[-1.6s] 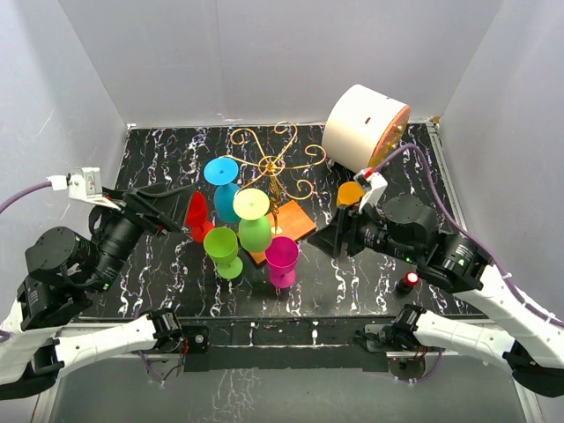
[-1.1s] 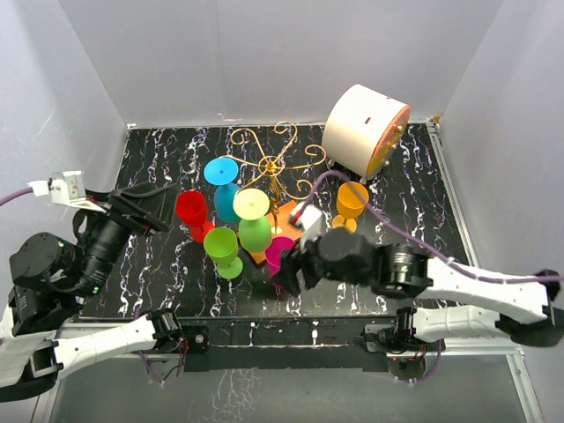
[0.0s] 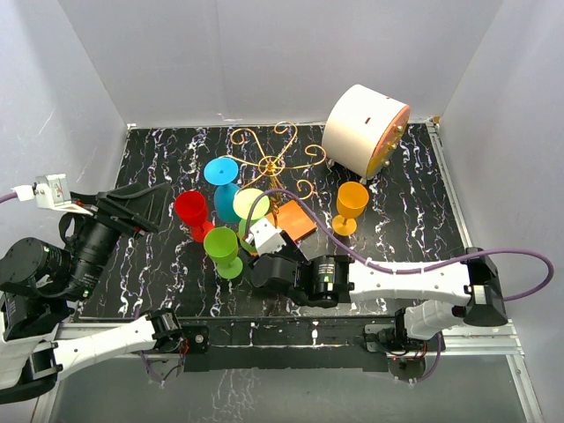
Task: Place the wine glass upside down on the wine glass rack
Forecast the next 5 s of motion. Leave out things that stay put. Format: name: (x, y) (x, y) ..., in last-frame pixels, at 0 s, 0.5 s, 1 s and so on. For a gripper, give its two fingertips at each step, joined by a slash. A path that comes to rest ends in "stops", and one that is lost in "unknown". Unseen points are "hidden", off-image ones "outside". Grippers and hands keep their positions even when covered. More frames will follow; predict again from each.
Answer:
magenta wine glass: hidden hidden (289, 263) (287, 259) (284, 255) (291, 236) (303, 220) (292, 199) (278, 153) (283, 139) (291, 141)
robot's left gripper: (144, 182)/(169, 182) (143, 181)/(169, 181) (146, 182)/(171, 182) (145, 183)/(170, 182) (164, 178)/(193, 180) (195, 175)/(226, 187) (224, 179)/(252, 199) (226, 174)/(246, 199) (237, 155)/(248, 149) (253, 144)/(258, 133) (268, 125)/(269, 118)
robot's right gripper: (266, 267)/(282, 254) (270, 277)/(280, 264) (280, 275)/(284, 267) (285, 275)/(287, 272) (286, 268)/(287, 266) (307, 244)/(309, 242) (319, 240)/(320, 237) (304, 212)/(305, 209) (277, 173)/(279, 171) (291, 157)/(294, 156) (313, 162)/(314, 161)

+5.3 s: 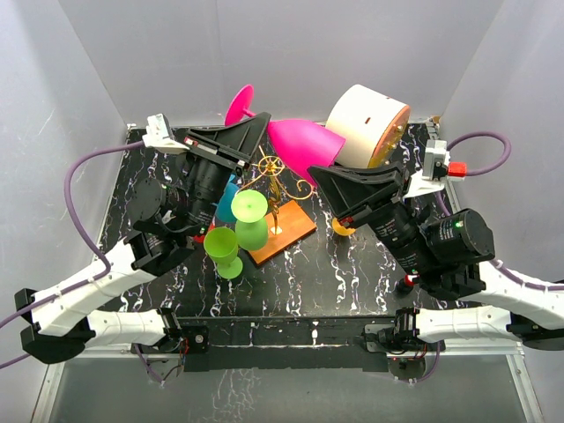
magenta wine glass: (291, 140) (306, 137) (295, 144) (290, 173) (289, 195) (289, 205) (286, 212) (291, 214) (305, 216) (324, 212) (327, 205)
robot's left gripper: (268, 116)/(268, 113) (282, 107)/(282, 106) (276, 103)/(277, 103) (287, 149)/(288, 150) (294, 174)/(295, 175) (300, 188)/(301, 189) (293, 198)/(294, 199) (295, 203)/(297, 209) (287, 198)/(300, 229) (263, 187)/(282, 211) (254, 185)/(276, 205)
robot's right gripper: (311, 165)/(312, 164) (316, 180)/(326, 168) (362, 185)/(369, 178) (358, 183)/(366, 180) (325, 174)/(332, 182) (315, 168)/(318, 177) (307, 176)/(310, 182) (306, 188)/(307, 190) (319, 193)/(320, 195) (335, 191)/(336, 192) (333, 186)/(334, 187)

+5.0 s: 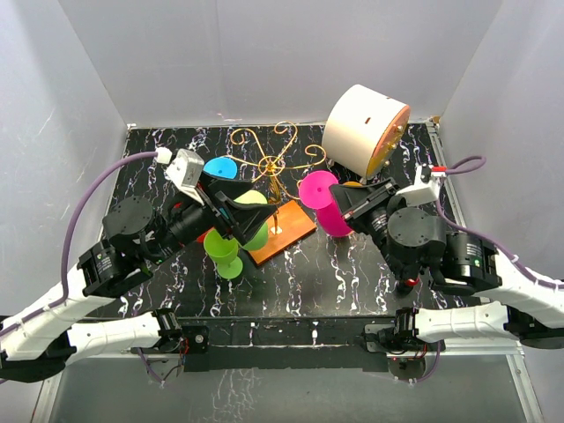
magenta wine glass: (327, 204) (325, 198) (321, 185) (306, 185) (298, 192) (298, 197) (308, 203) (313, 203) (296, 202) (301, 201) (301, 202)
robot's left gripper: (254, 185)/(276, 205) (253, 186)/(277, 202) (253, 186)/(278, 201) (248, 187)/(273, 201) (243, 187)/(268, 201) (228, 185)/(255, 198) (200, 185)/(228, 193) (197, 185)/(226, 193) (192, 189)/(222, 196) (189, 198)/(219, 204) (179, 213)/(208, 217)
robot's right gripper: (332, 185)/(334, 187) (328, 186)/(329, 187) (323, 165)/(325, 167) (304, 163)/(306, 164) (297, 168)/(298, 170) (299, 174)/(300, 175) (311, 182)/(312, 184) (319, 178)/(320, 179) (313, 173)/(323, 182) (343, 180)/(360, 193) (363, 182)/(385, 194)

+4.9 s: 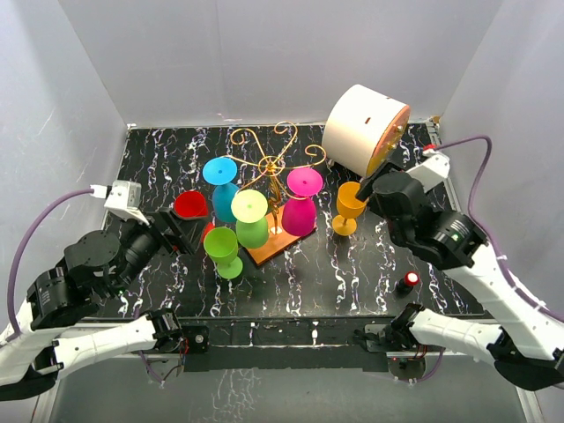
orange wine glass: (350, 207) (350, 207) (350, 207) (352, 209) (358, 203) (371, 190) (400, 166) (425, 151) (411, 154) (404, 151) (398, 149)
robot's left gripper: (179, 213)/(208, 216) (183, 217)/(212, 220) (179, 218)/(207, 221) (179, 214)/(206, 217) (184, 210)/(211, 215) (215, 188)/(240, 206) (305, 178)/(324, 195) (352, 166)/(364, 165) (371, 154)/(379, 142) (382, 135)/(385, 126) (383, 118)/(383, 116)
robot's right gripper: (365, 182)/(386, 194) (373, 174)/(397, 186) (360, 184)/(382, 193) (363, 208)/(375, 212) (369, 206)/(371, 207) (393, 189)/(396, 190) (422, 171)/(424, 173) (447, 162)/(448, 163) (434, 161)/(434, 161) (426, 161)/(427, 161) (411, 165)/(412, 165)

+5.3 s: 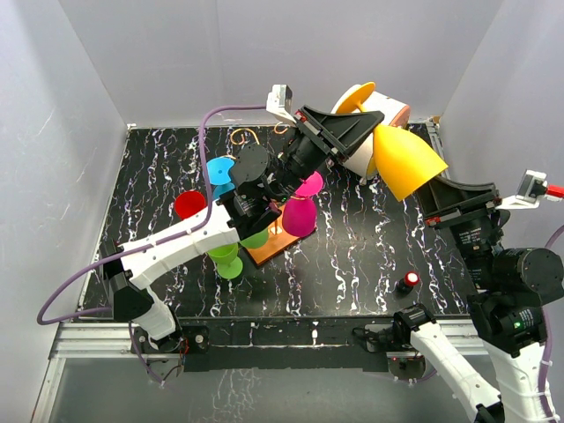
orange wine glass: (396, 148) (380, 146) (365, 145) (362, 160) (360, 173) (362, 180) (361, 184) (364, 182) (359, 172) (346, 158) (328, 145)
robot's left gripper: (382, 115)/(382, 114) (364, 113)/(365, 113) (349, 111)/(350, 111) (371, 148)/(372, 150) (372, 162)/(373, 165) (374, 173)/(375, 175) (374, 177)/(375, 180) (346, 161)/(362, 198) (236, 169)/(259, 200) (181, 192)/(209, 210) (174, 200)/(204, 212)
robot's right gripper: (408, 166)/(410, 166) (401, 174)/(417, 171) (428, 172)/(450, 173) (409, 150)/(422, 155) (374, 157)/(379, 167) (379, 164)/(381, 170) (372, 163)/(372, 165) (372, 161)/(372, 163) (369, 149)/(370, 151) (347, 127)/(348, 129) (329, 120)/(330, 122)

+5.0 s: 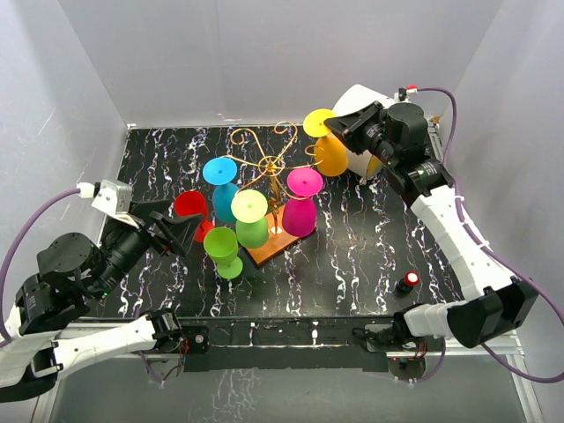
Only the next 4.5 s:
orange wine glass: (327, 145) (313, 153) (309, 159) (308, 164) (314, 166) (323, 166) (324, 163) (323, 167) (316, 169) (311, 169)
robot's left gripper: (173, 201)/(203, 213) (167, 207)/(198, 215) (170, 215)/(201, 219) (164, 217)/(196, 216) (163, 218)/(194, 215) (167, 219)/(199, 216) (174, 225)/(205, 222) (174, 241)/(208, 235) (181, 250)/(212, 242) (184, 257)/(207, 248)
robot's right gripper: (327, 121)/(328, 122) (312, 130)/(313, 132) (306, 136)/(307, 137) (306, 142)/(307, 144) (312, 144)/(313, 146) (321, 145)/(322, 146) (319, 139)/(321, 141) (316, 135)/(319, 138) (315, 129)/(325, 140) (324, 127)/(340, 140)

